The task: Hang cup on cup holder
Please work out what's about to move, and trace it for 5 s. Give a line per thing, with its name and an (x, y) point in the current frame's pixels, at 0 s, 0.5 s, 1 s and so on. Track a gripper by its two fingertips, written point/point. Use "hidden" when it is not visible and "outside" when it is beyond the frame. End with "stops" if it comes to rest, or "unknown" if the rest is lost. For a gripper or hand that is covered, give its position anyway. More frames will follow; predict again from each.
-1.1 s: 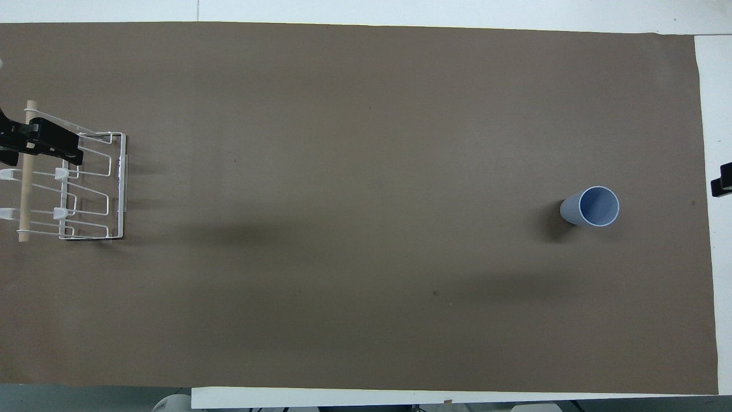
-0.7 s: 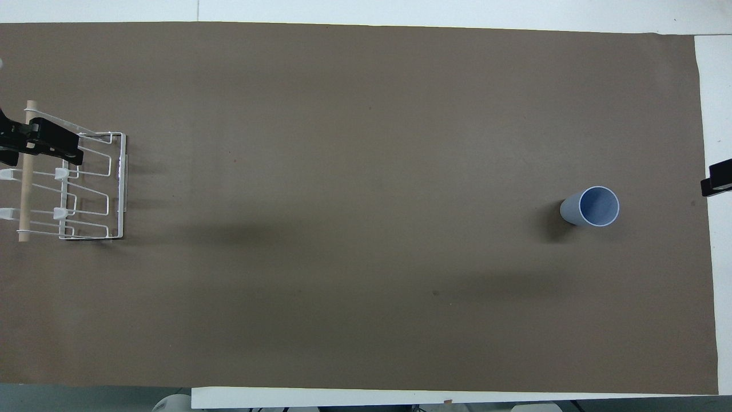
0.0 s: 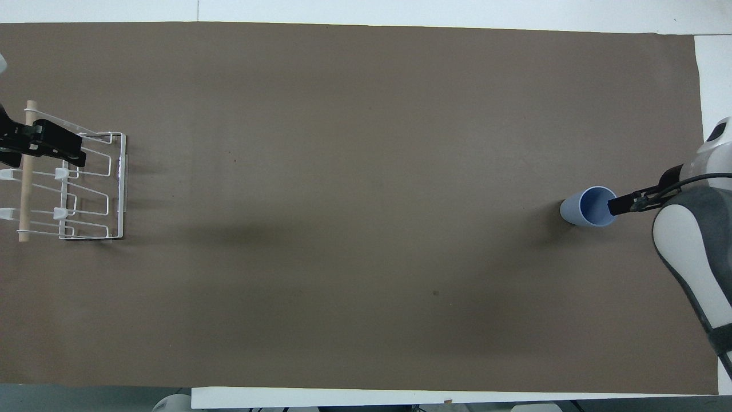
blue cup: (590, 207) (590, 207) (581, 204) (521, 189) (389, 175) (309, 185) (279, 200) (279, 205) (267, 202) (208, 192) hidden
robot's left gripper: (78, 159)/(17, 160) (77, 169)/(16, 171) (78, 170)/(16, 171) (92, 163)/(33, 179) (171, 151)/(134, 203) (233, 127)/(228, 190) (265, 159)/(260, 218) (286, 183)/(282, 229) (277, 179)/(273, 224) (155, 162)/(144, 203) (48, 104)/(25, 142)
robot's right gripper: (658, 195)/(613, 205) (631, 197)/(597, 205) (608, 201)/(601, 203) (538, 183)/(537, 183) (402, 178)/(401, 177) (311, 202)/(309, 201) (295, 213)/(293, 212) (294, 218)/(292, 217) (326, 199)/(308, 182) (562, 162)/(527, 145) outside/(668, 175)

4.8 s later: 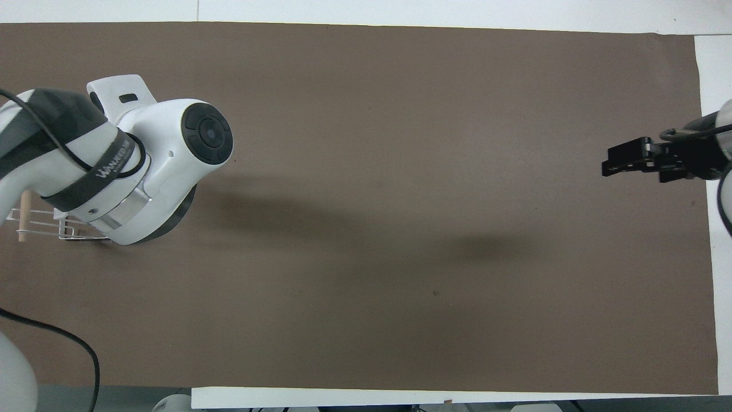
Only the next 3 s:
blue cup: hidden (30, 100) (37, 112) (65, 131) hidden hidden (91, 148)
robot's left gripper: (90, 131)/(72, 170) (30, 89)/(12, 128) (32, 97)/(20, 136) (55, 101)/(42, 146) (26, 89)/(10, 140) (59, 135)/(8, 170) (87, 164)/(22, 171)
robot's right gripper: (658, 173)/(604, 167) outside/(705, 186) outside/(695, 188) outside/(701, 188) outside/(697, 188) stops

